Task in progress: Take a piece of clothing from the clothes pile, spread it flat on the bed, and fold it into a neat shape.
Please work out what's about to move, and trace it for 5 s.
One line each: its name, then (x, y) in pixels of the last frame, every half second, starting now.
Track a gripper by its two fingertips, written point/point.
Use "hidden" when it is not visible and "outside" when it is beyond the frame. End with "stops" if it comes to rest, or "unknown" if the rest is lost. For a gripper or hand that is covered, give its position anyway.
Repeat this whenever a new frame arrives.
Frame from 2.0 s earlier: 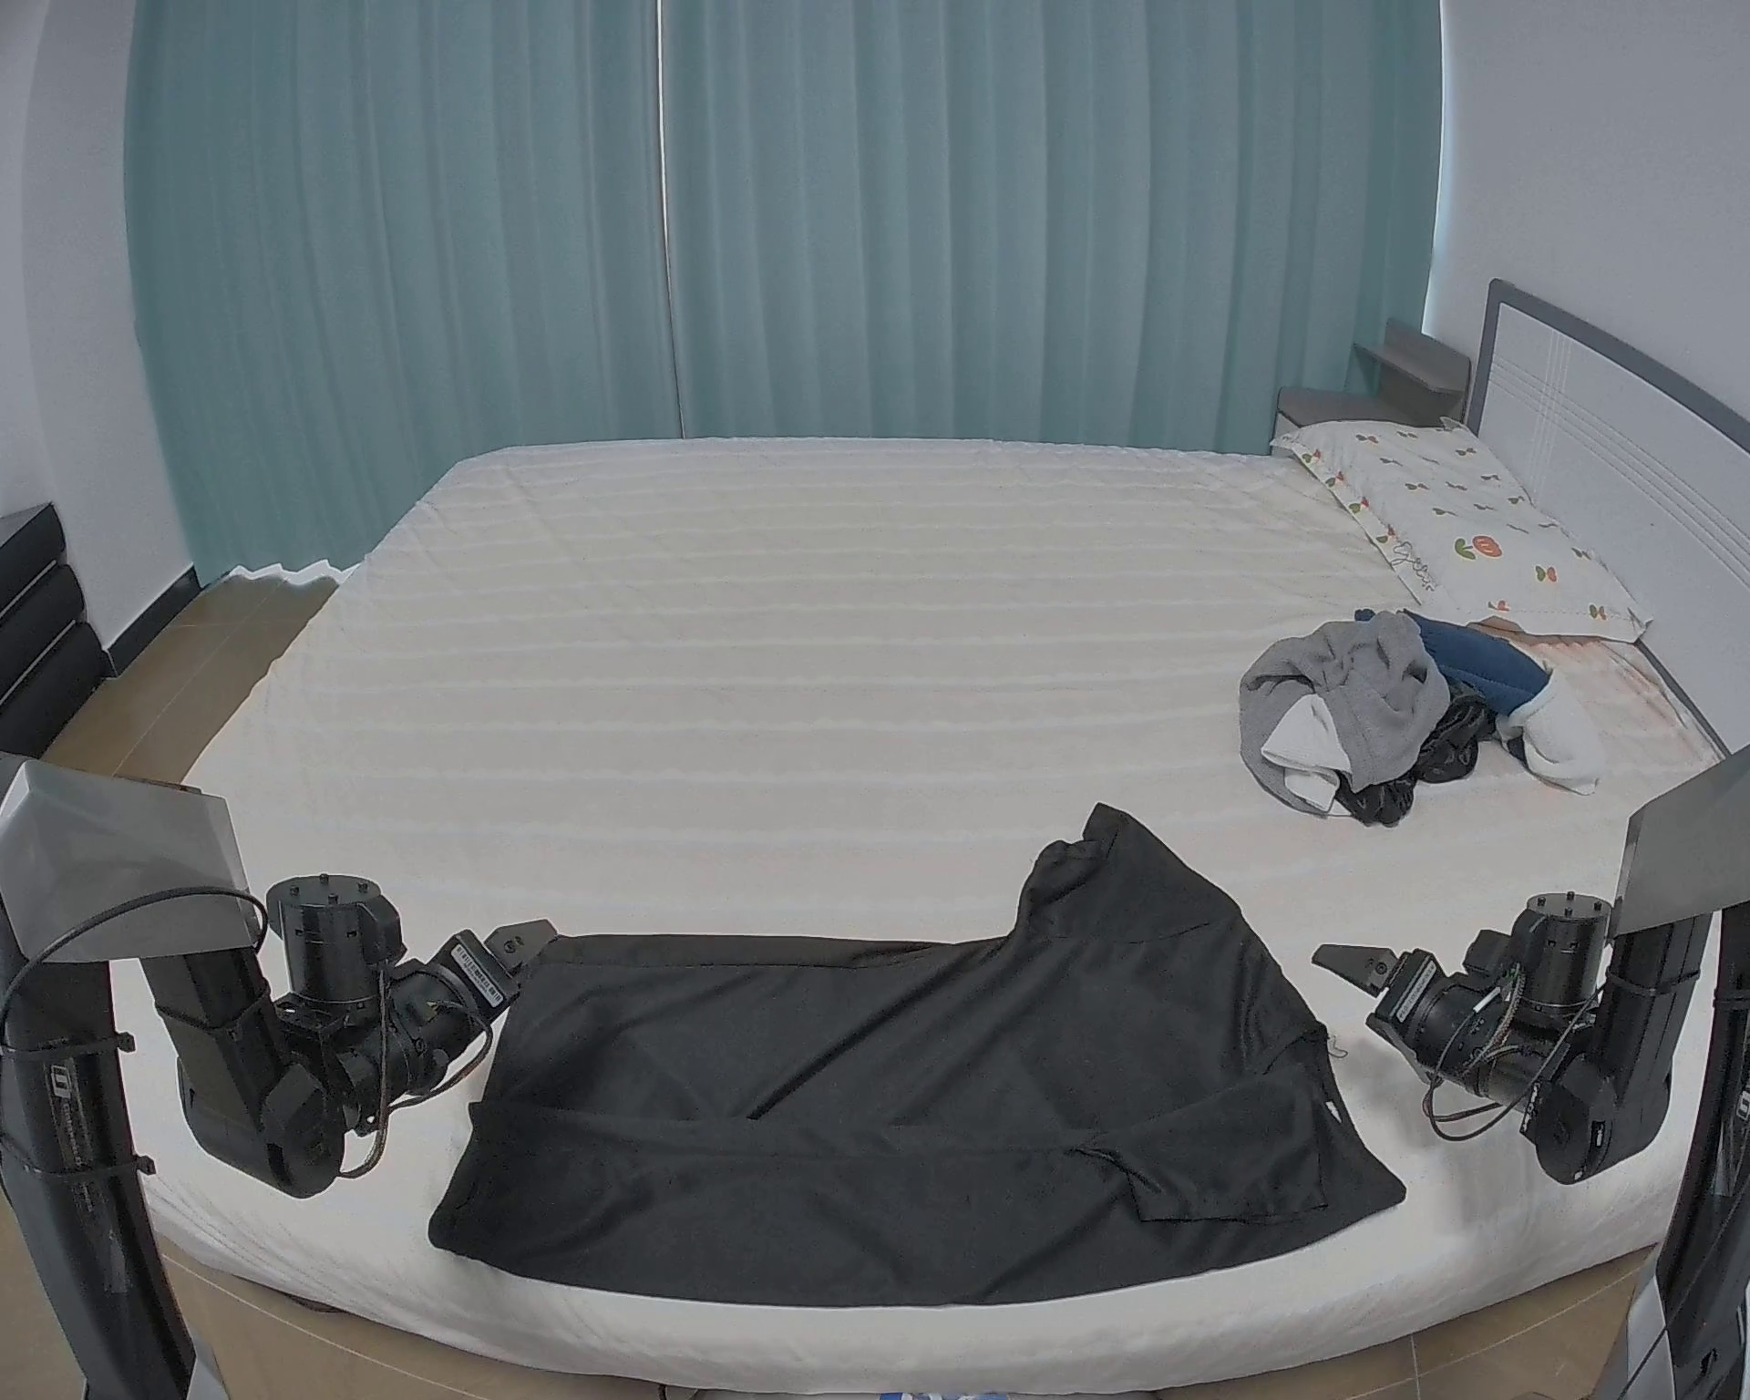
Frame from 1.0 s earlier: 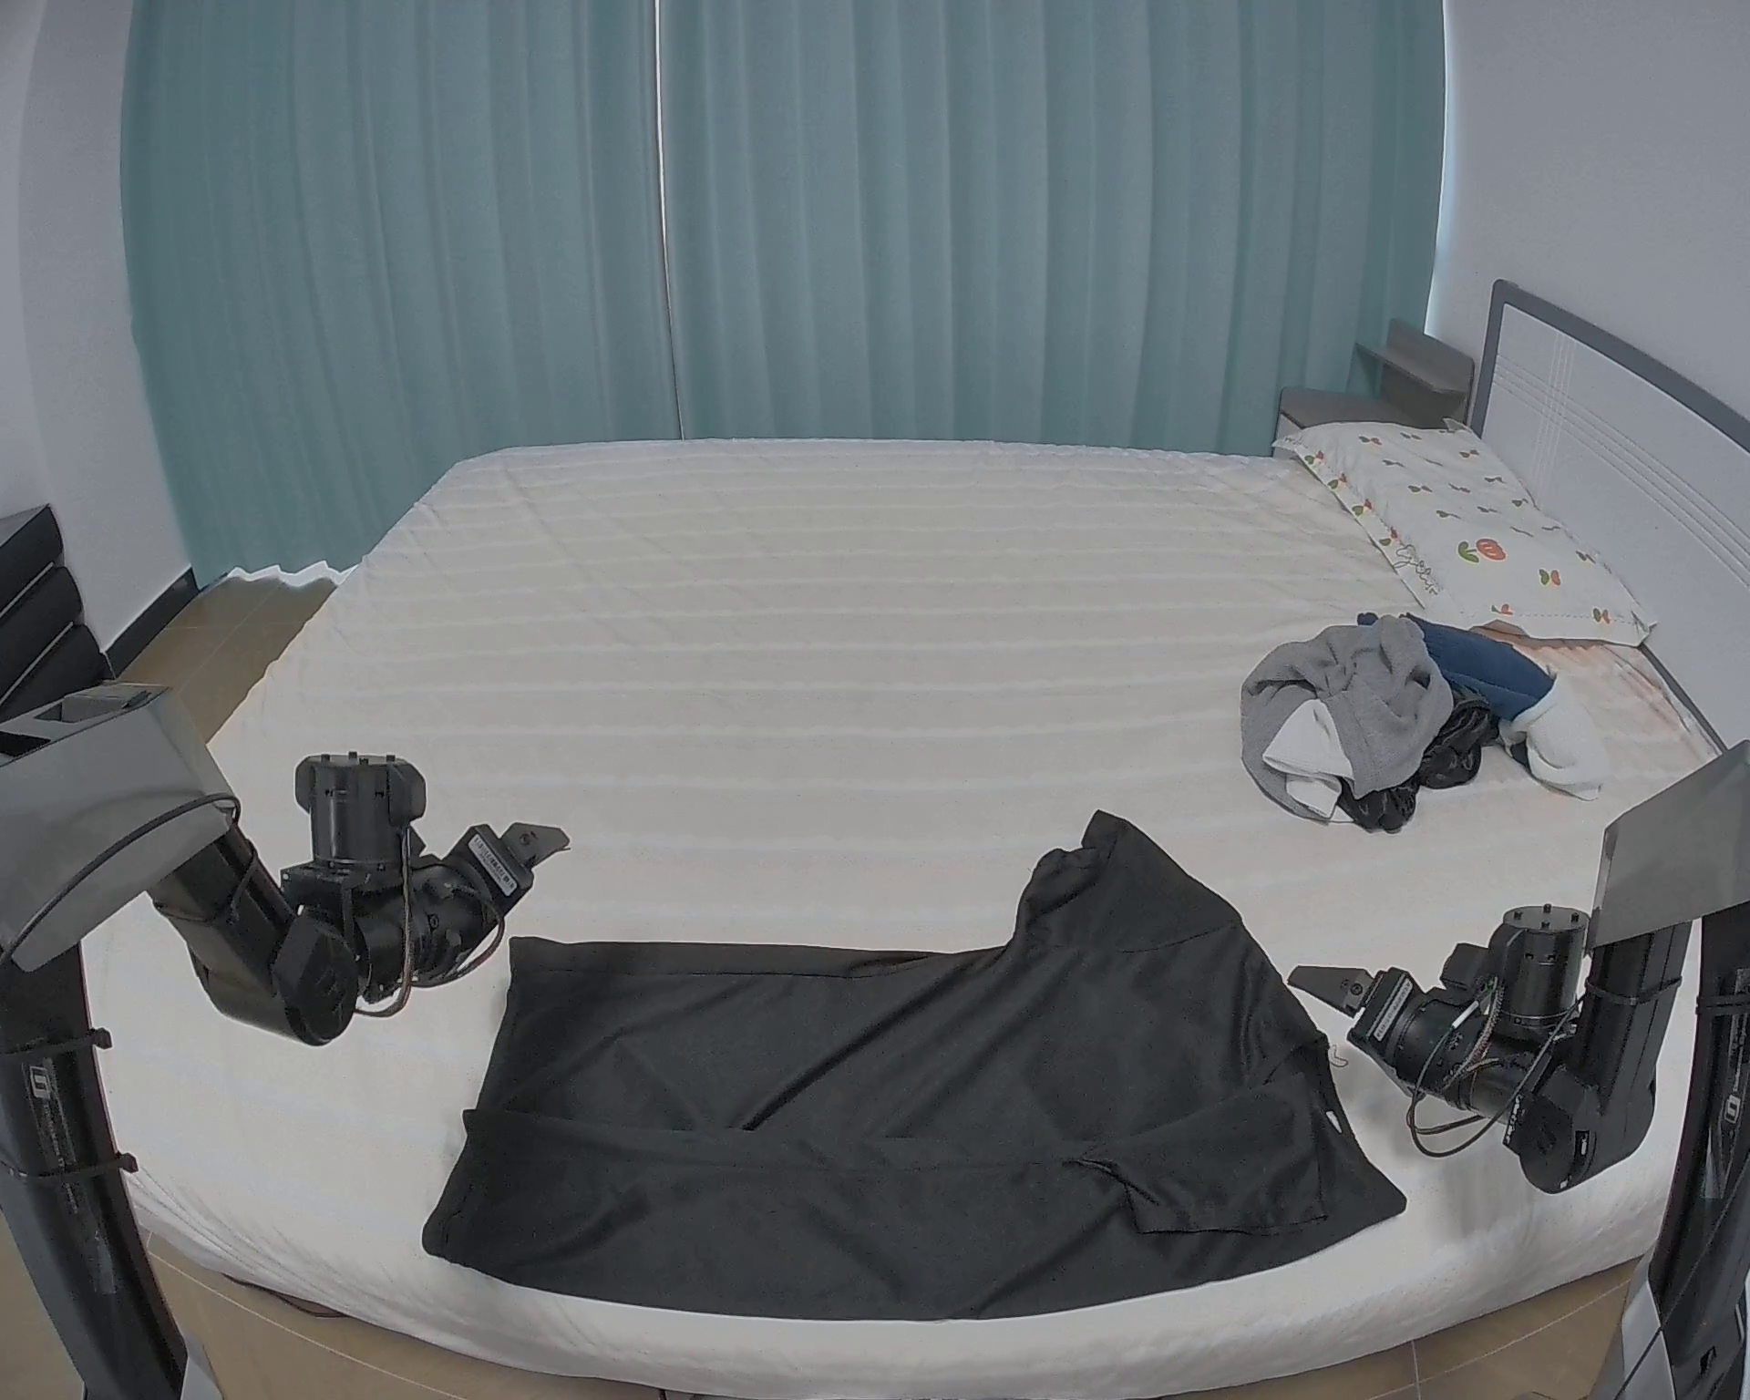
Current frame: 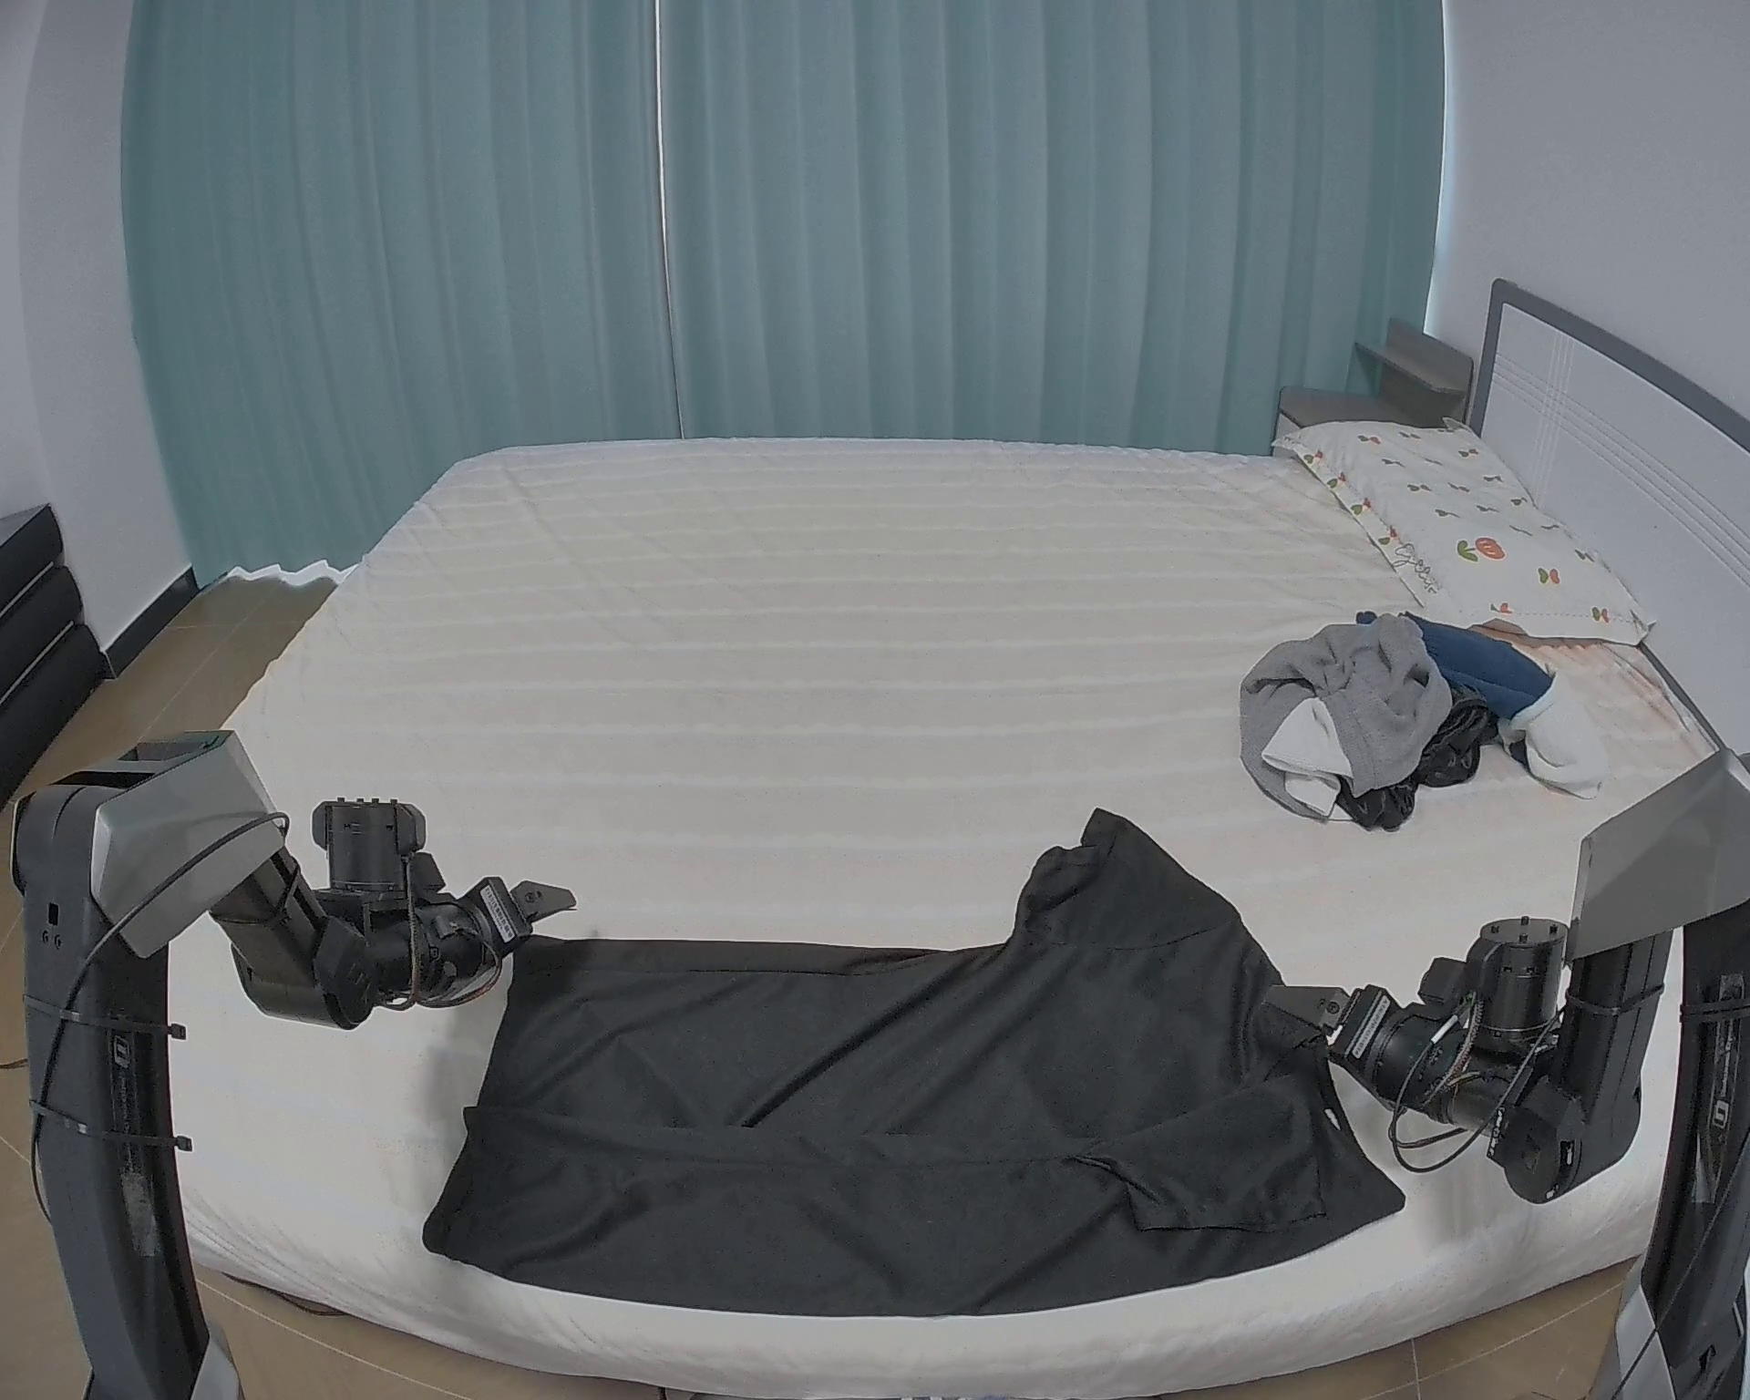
black T-shirt: (938, 1102) (938, 1102) (937, 1099) (935, 1097) (935, 1096) (931, 1088) (922, 1069) (919, 1066) (920, 1082) (921, 1103) (924, 1120)
robot's left gripper: (499, 954)/(572, 899) (552, 938)/(564, 930) (546, 916)/(550, 912) (538, 912)/(542, 908) (536, 912)/(540, 908) (532, 906)/(536, 901) (508, 857)/(512, 852) (501, 872)/(505, 867) (502, 880)/(506, 876) (503, 926)/(506, 924) (489, 974)/(493, 974)
robot's right gripper: (1276, 984)/(1334, 1039) (1276, 952)/(1335, 1006) (1229, 832)/(1294, 883) (1169, 831)/(1235, 876) (1194, 881)/(1202, 885) (1229, 818)/(1234, 821) (1244, 826)/(1248, 828) (1258, 831)/(1262, 833) (1268, 859)/(1271, 861) (1284, 899)/(1288, 900) (1283, 986)/(1288, 985)

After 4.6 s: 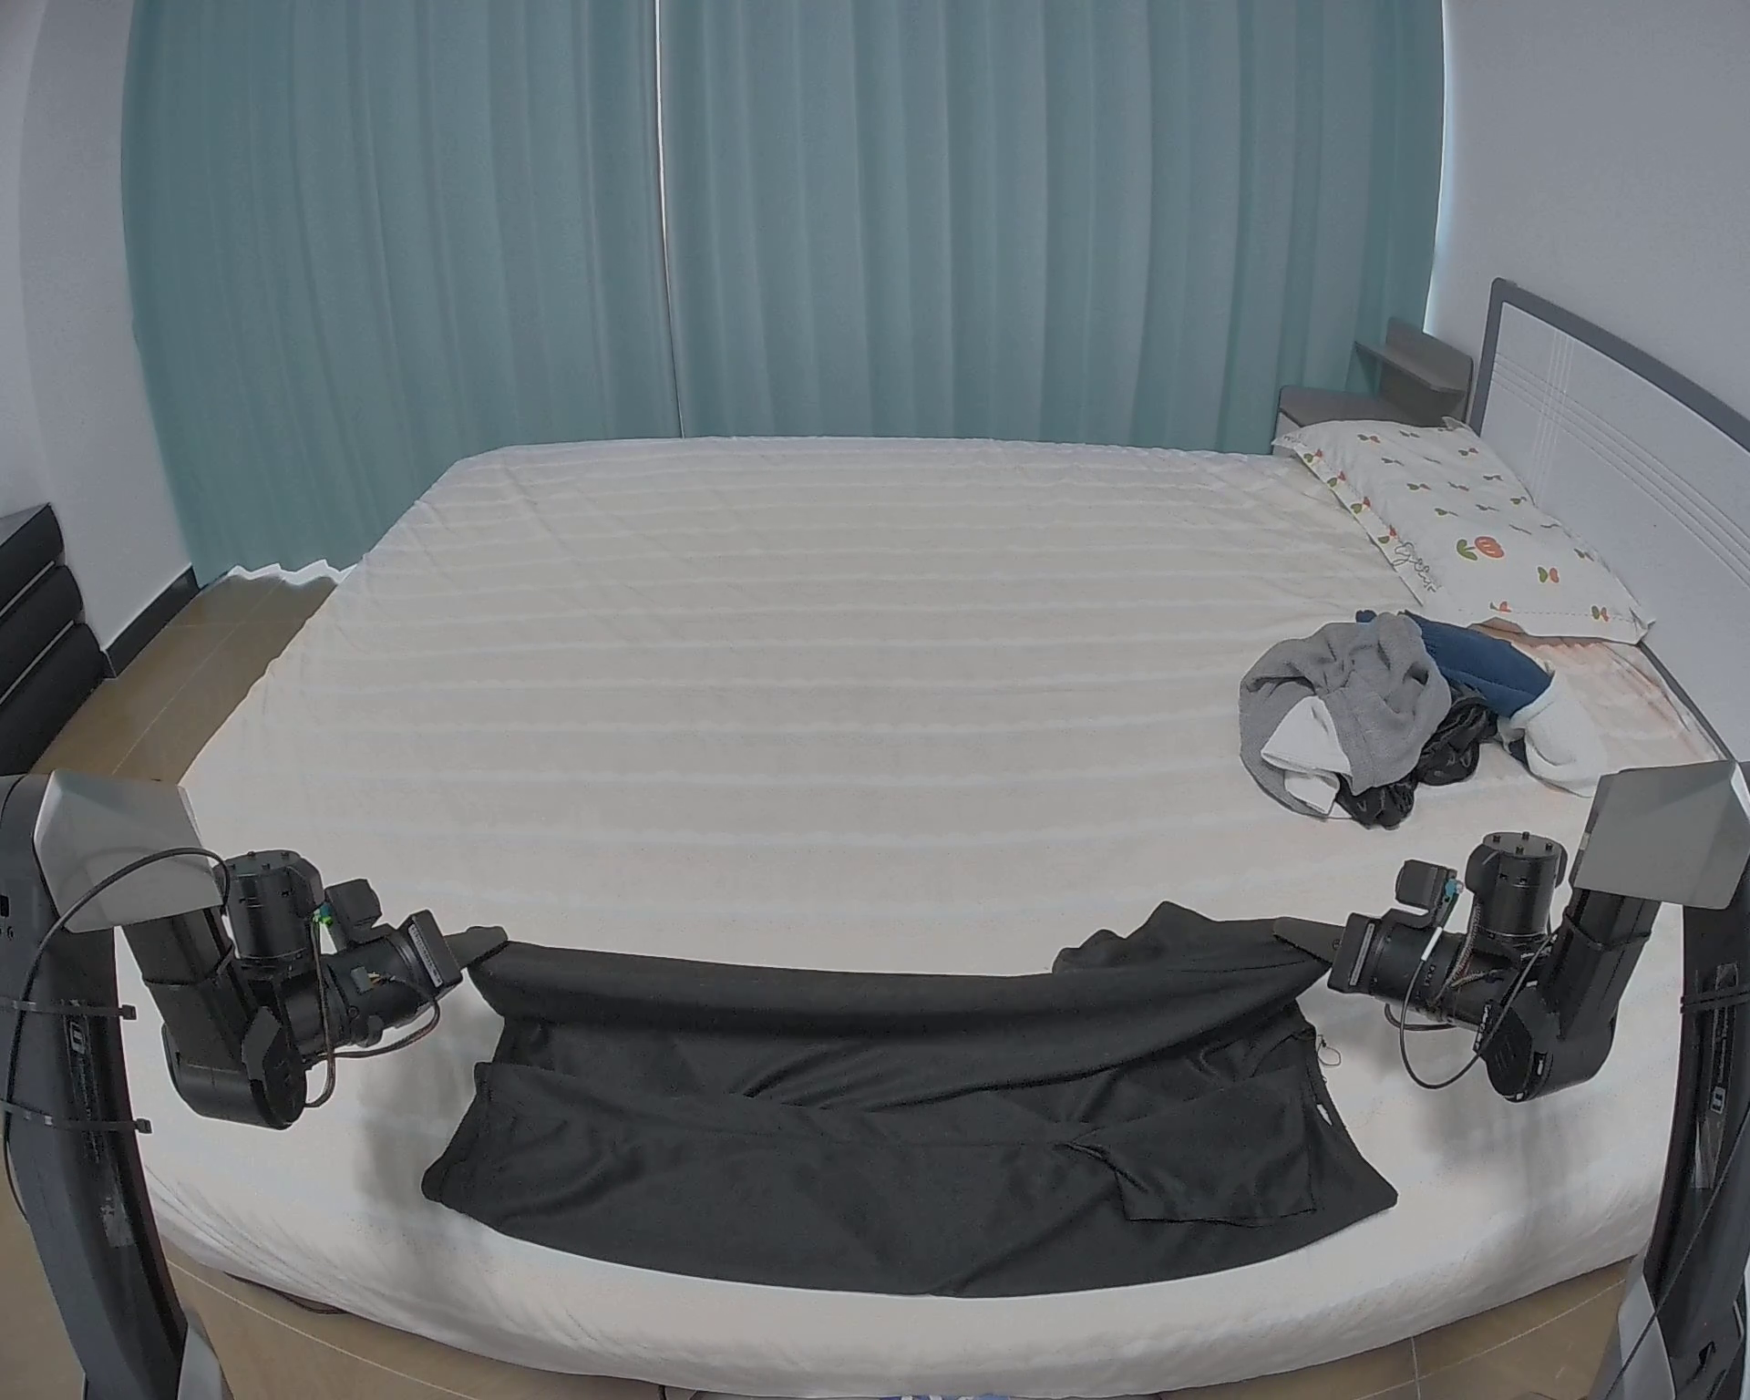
black T-shirt: (922, 1107) (924, 1124) (926, 1140) stops
robot's left gripper: (498, 934)/(501, 931) (491, 994)/(495, 993) (487, 1080)/(492, 1081) (498, 1100)/(517, 1103) (455, 1069)/(520, 1066) (453, 1006)/(514, 961) (484, 1026)/(545, 955) (497, 998)/(527, 971) (495, 992)/(500, 988) (479, 1026)/(556, 970) (512, 1018)/(522, 1012)
robot's right gripper: (1286, 912)/(1290, 913) (1282, 1004)/(1287, 1002) (1269, 1049)/(1273, 1046) (1255, 1067)/(1283, 1051) (1260, 1032)/(1328, 999) (1288, 887)/(1345, 910) (1293, 917)/(1348, 964) (1279, 951)/(1336, 997) (1275, 961)/(1333, 1006) stops

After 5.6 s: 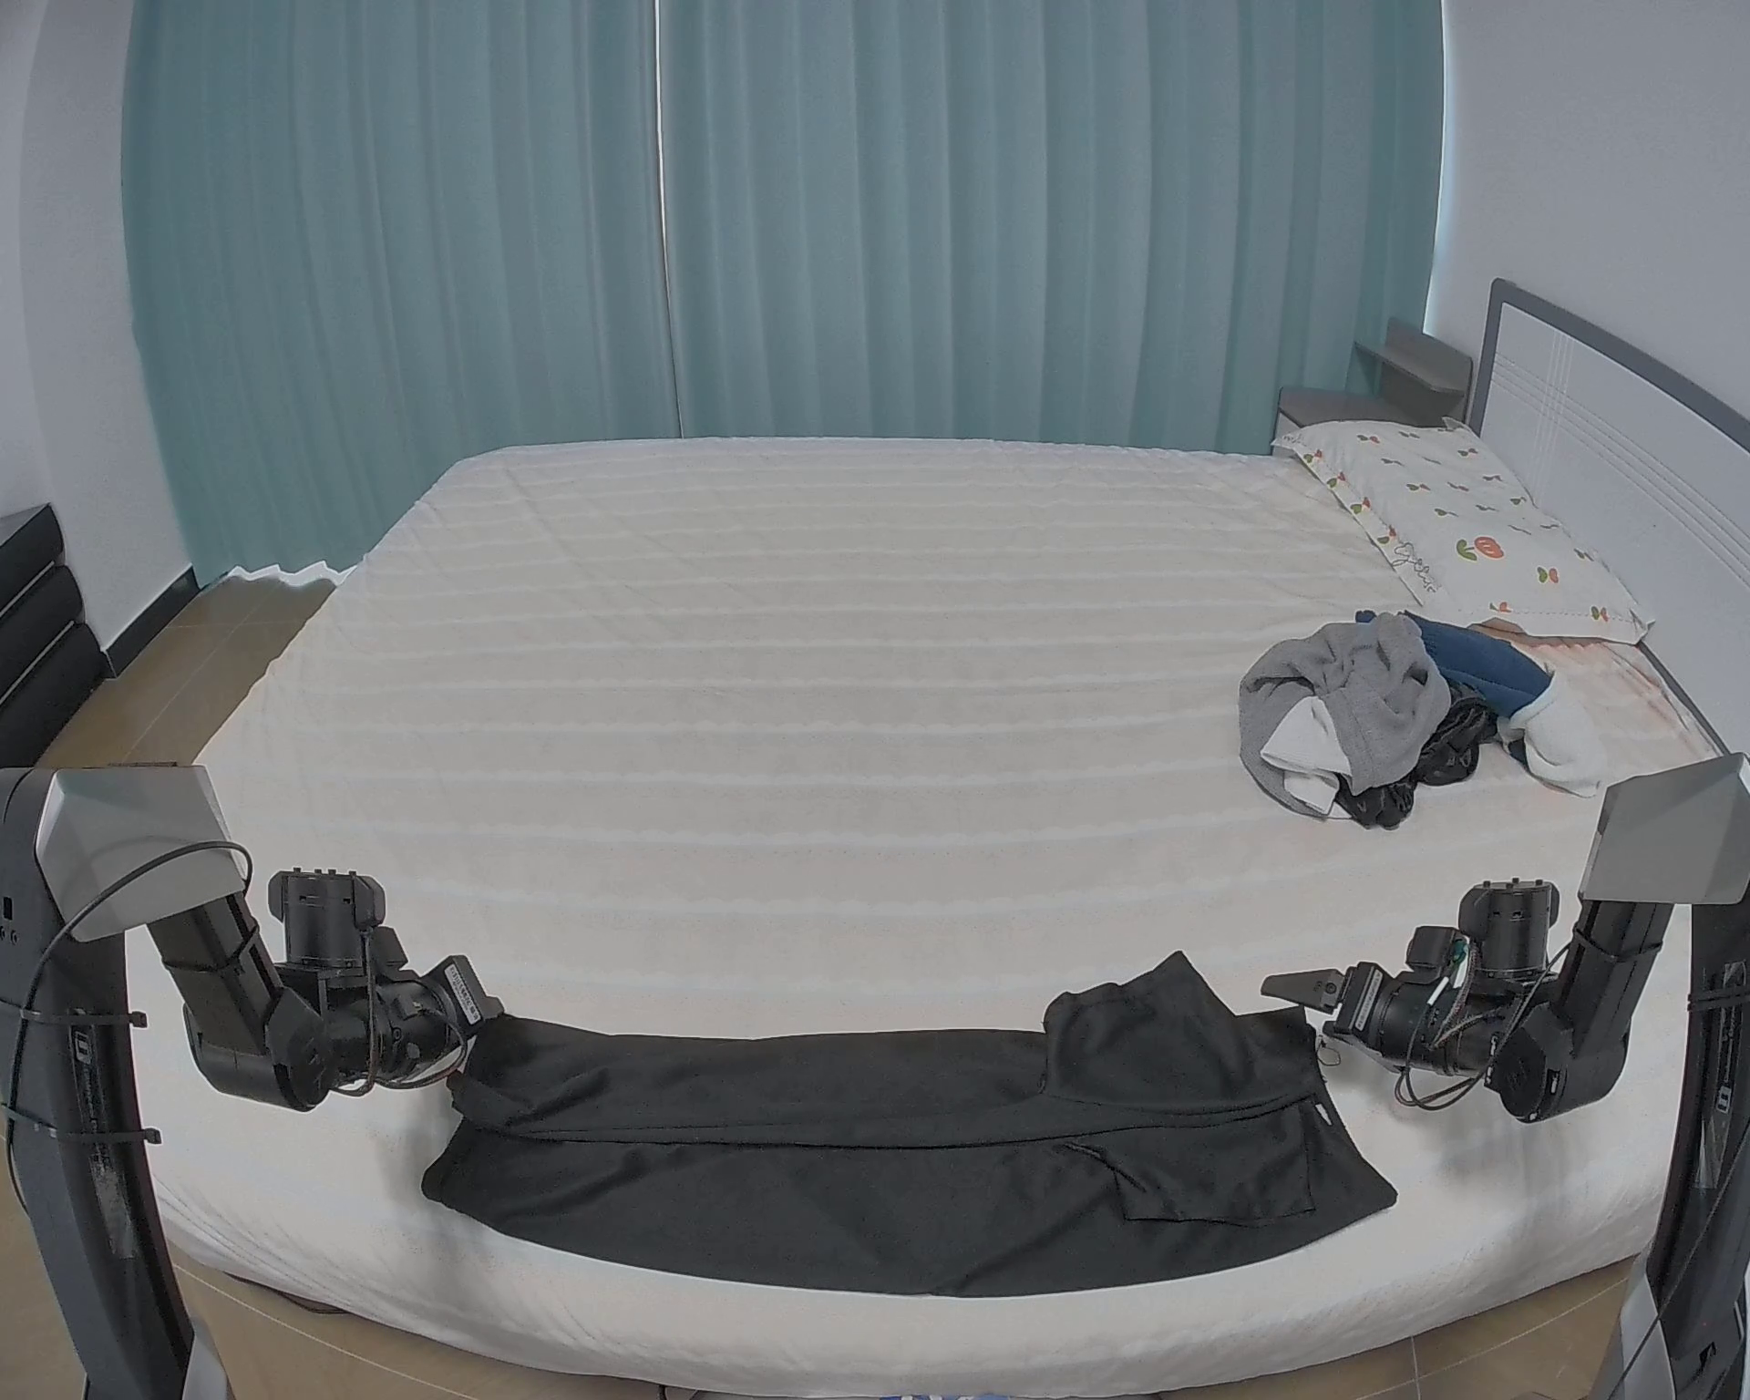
black T-shirt: (927, 1143) (927, 1143) (927, 1130) (928, 1103) stops
robot's left gripper: (494, 1007)/(499, 1004) (495, 1008)/(499, 1005) (490, 978)/(494, 975) (491, 967)/(495, 964) (469, 998)/(532, 945) (468, 972)/(524, 894) (469, 973)/(525, 895) (469, 975)/(525, 897) (463, 982)/(525, 910) (451, 985)/(519, 911) (453, 957)/(536, 882)
robot's right gripper: (1270, 974)/(1330, 1015) (1256, 994)/(1297, 1019) (1290, 972)/(1294, 974) (1306, 927)/(1311, 930) (1275, 900)/(1334, 938) (1207, 904)/(1271, 939) (1203, 949)/(1252, 966) (1259, 973)/(1263, 974) (1274, 1014)/(1277, 1015) (1249, 984)/(1312, 996) (1253, 904)/(1324, 966)

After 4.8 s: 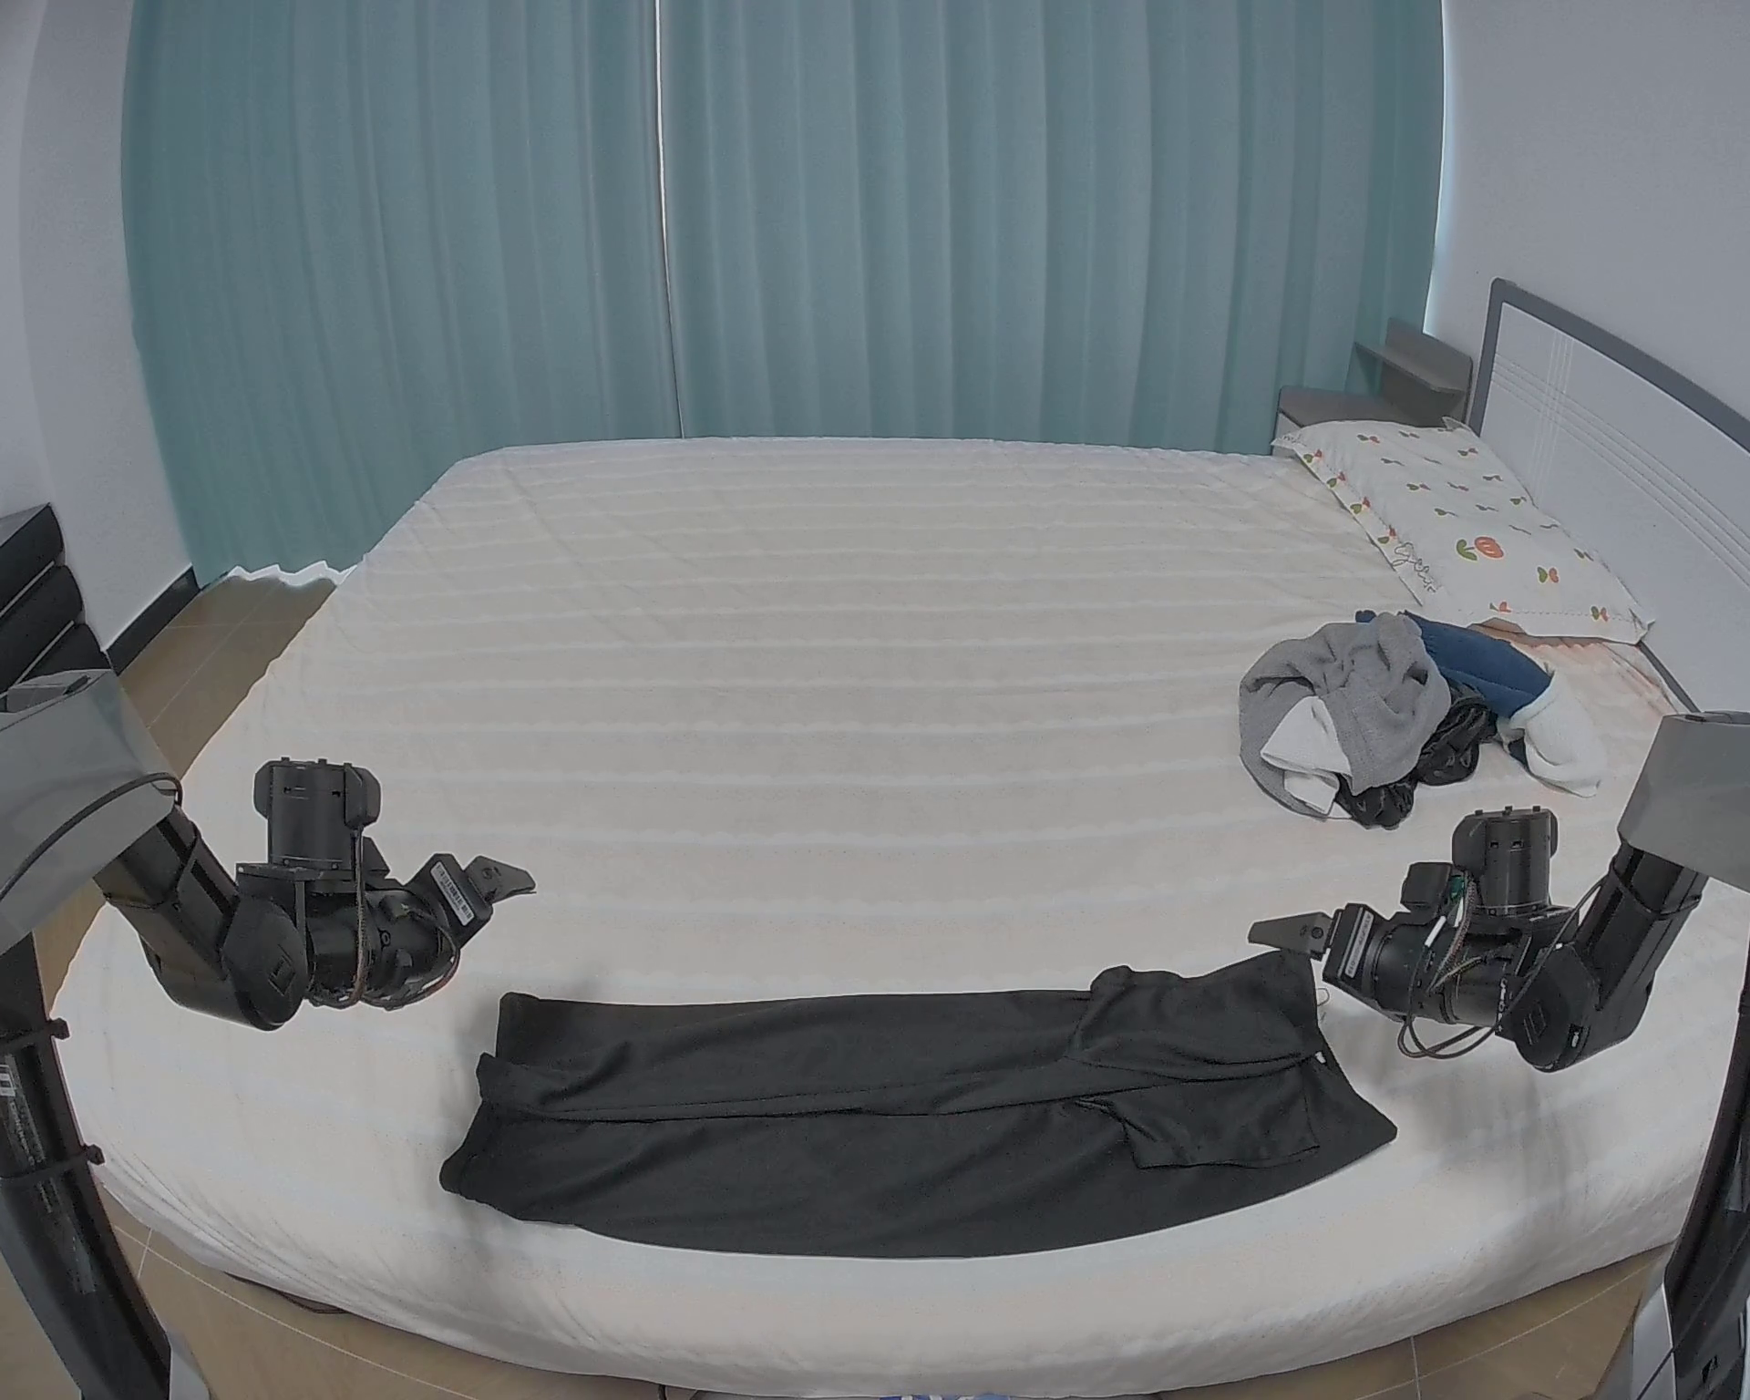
robot's left gripper: (452, 959)/(529, 883) (443, 1019)/(530, 943) (459, 1114)/(553, 1045) (508, 1089)/(548, 1056) (519, 1026)/(524, 1020) (515, 1027)/(520, 1021) (507, 1051)/(525, 1033) (475, 1079)/(557, 999) (493, 1055)/(499, 1050) (489, 1010)/(494, 1005) (490, 1000)/(495, 994)
robot's right gripper: (1256, 922)/(1327, 964) (1244, 922)/(1312, 998) (1241, 953)/(1311, 1028) (1228, 971)/(1302, 1044) (1215, 1011)/(1300, 1078) (1215, 1004)/(1299, 1070) (1211, 1004)/(1294, 1071) (1210, 1001)/(1293, 1067) (1210, 997)/(1293, 1064) (1209, 996)/(1292, 1064) (1259, 1025)/(1265, 1030)

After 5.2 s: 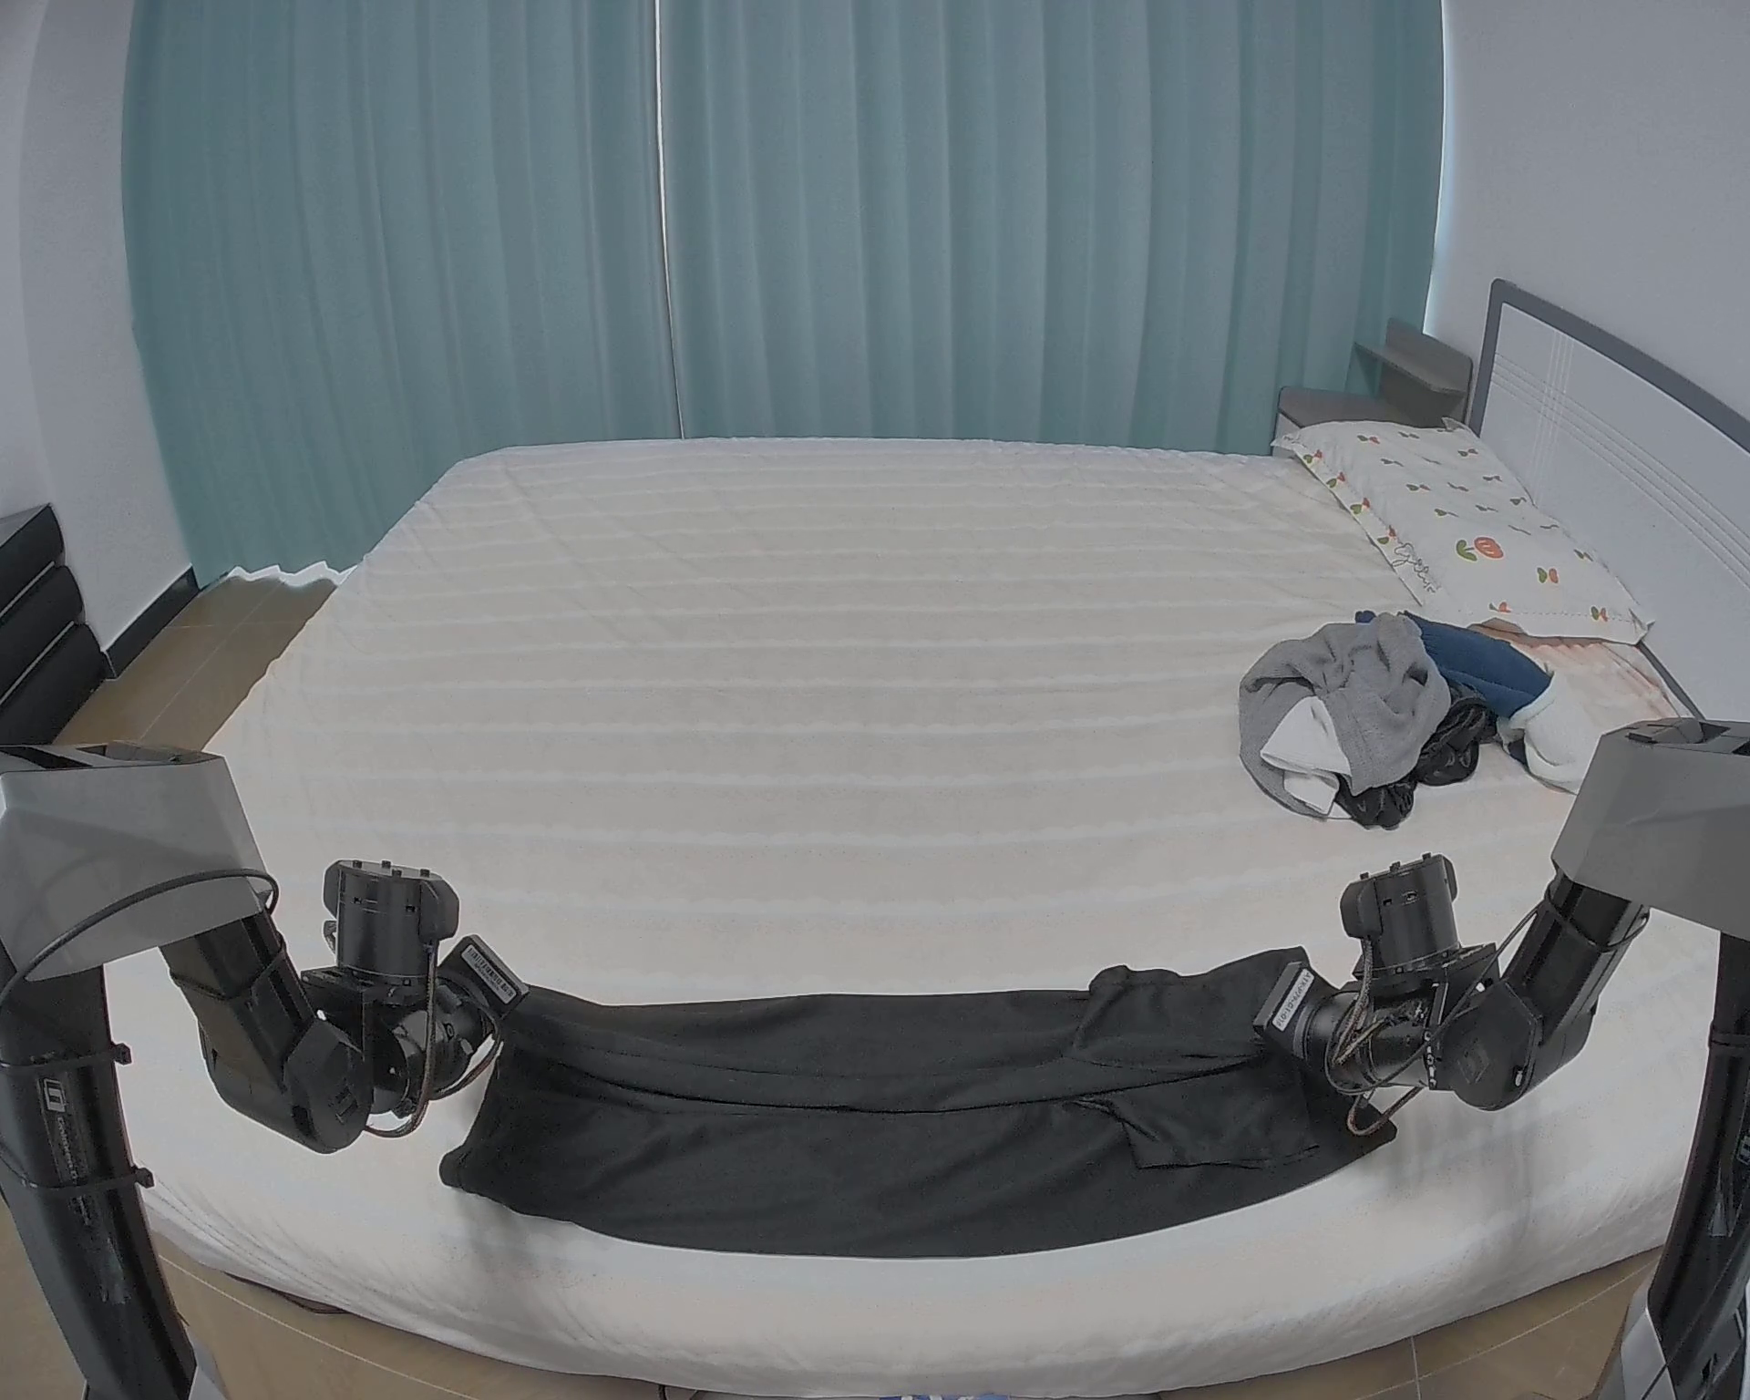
robot's left gripper: (490, 996)/(495, 991) (482, 939)/(485, 933) (467, 932)/(471, 926) (475, 1048)/(481, 1045) (466, 1078)/(488, 1069) (426, 1084)/(525, 1044) (445, 1163)/(551, 1151) (473, 1173)/(523, 1168) (462, 1187)/(470, 1187) (431, 1175)/(530, 1174) (433, 1098)/(531, 1065)
robot's right gripper: (1264, 1022)/(1268, 1026) (1290, 896)/(1294, 901) (1305, 935)/(1309, 939) (1293, 1020)/(1298, 1023) (1288, 1035)/(1298, 1040) (1274, 958)/(1360, 1012) stops

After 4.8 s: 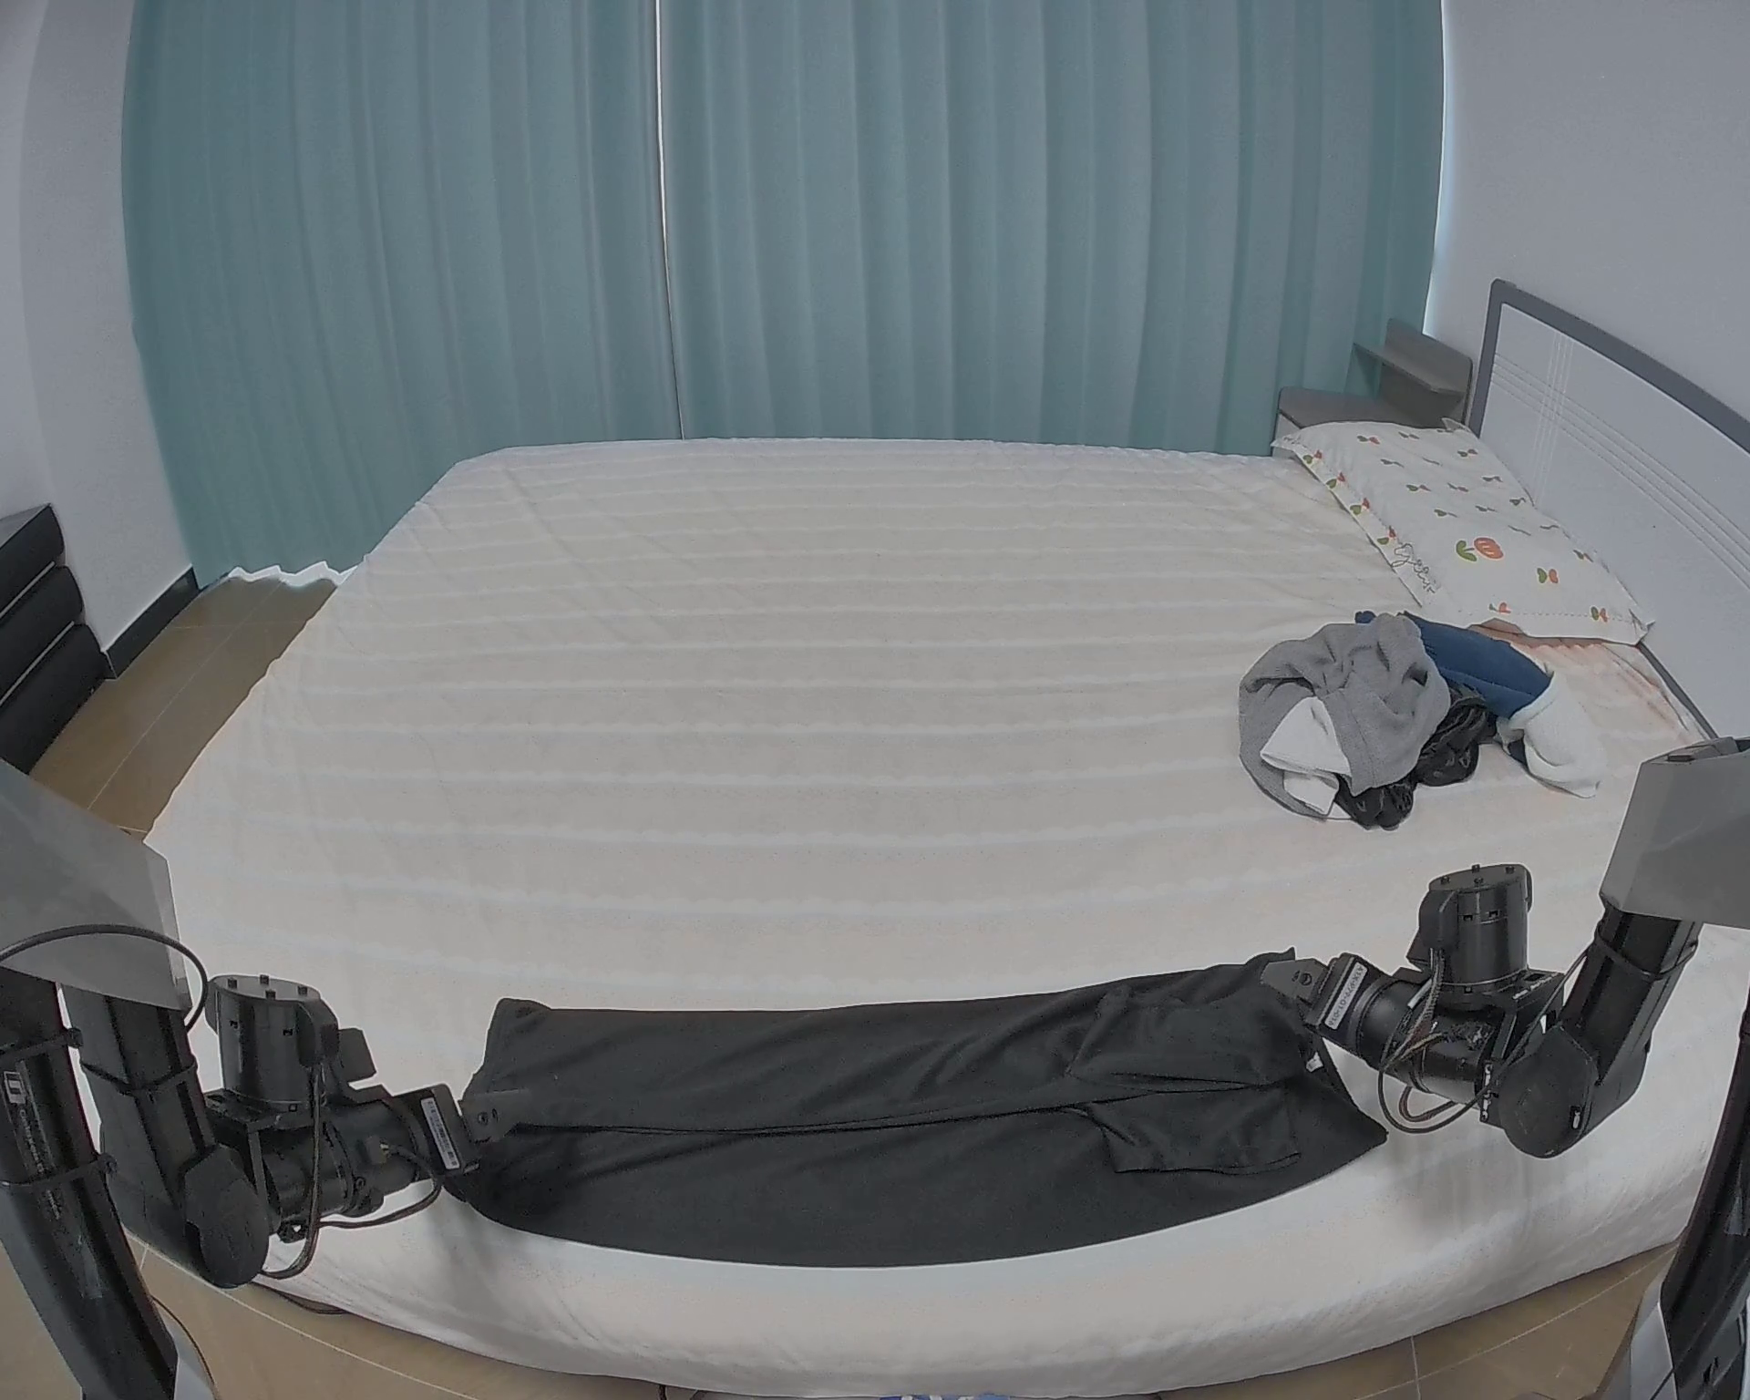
black T-shirt: (908, 1121) (908, 1121) (908, 1121) (908, 1121) (901, 1123) (889, 1119) (886, 1113) (894, 1086) (883, 1078) (839, 1079) (812, 1080)
robot's left gripper: (423, 1123)/(525, 1099) (450, 1090)/(546, 1054) (466, 1089)/(558, 1050) (492, 1079)/(534, 1061) (467, 1046)/(474, 1043) (435, 1026)/(440, 1023) (435, 1025)/(441, 1021) (439, 1023)/(444, 1019) (453, 1007)/(458, 1002) (506, 985)/(511, 980) (588, 978)/(596, 974)

